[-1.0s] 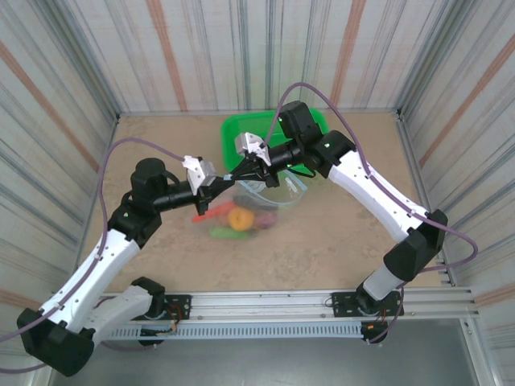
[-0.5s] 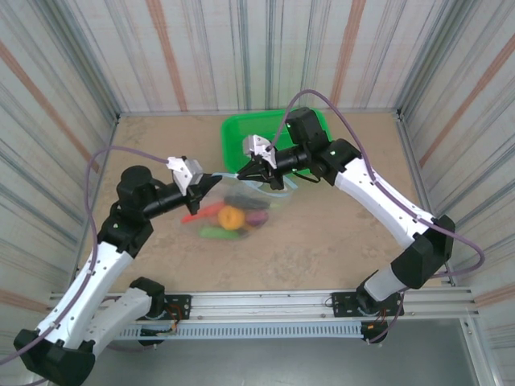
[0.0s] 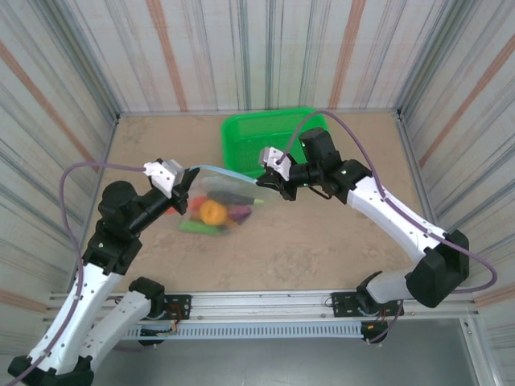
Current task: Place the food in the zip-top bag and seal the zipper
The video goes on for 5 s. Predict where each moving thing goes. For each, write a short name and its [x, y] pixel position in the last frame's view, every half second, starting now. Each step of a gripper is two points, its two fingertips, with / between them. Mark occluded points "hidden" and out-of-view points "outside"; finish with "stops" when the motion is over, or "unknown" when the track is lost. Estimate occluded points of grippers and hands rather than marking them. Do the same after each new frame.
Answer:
clear zip-top bag of toy food: [224, 199] [230, 199] [238, 218] [240, 246] [230, 240] [227, 233] stops
robot's left gripper: [196, 168]/[196, 168] [190, 168]/[190, 168] [201, 190]/[201, 190] [203, 212]/[203, 212] [192, 208]/[192, 208] [185, 202]/[192, 195] [169, 179]/[193, 170] [156, 182]/[185, 182] [146, 189]/[173, 186] [159, 180]/[185, 181] [157, 180]/[184, 180]
robot's right gripper: [259, 183]/[259, 181] [282, 183]/[283, 182] [304, 194]/[305, 193] [305, 216]/[314, 203] [291, 192]/[302, 185] [258, 225]/[265, 220] [250, 226]/[264, 219] [298, 184]/[327, 172] [330, 181]/[361, 178] [356, 185]/[383, 191] [344, 175]/[370, 178]

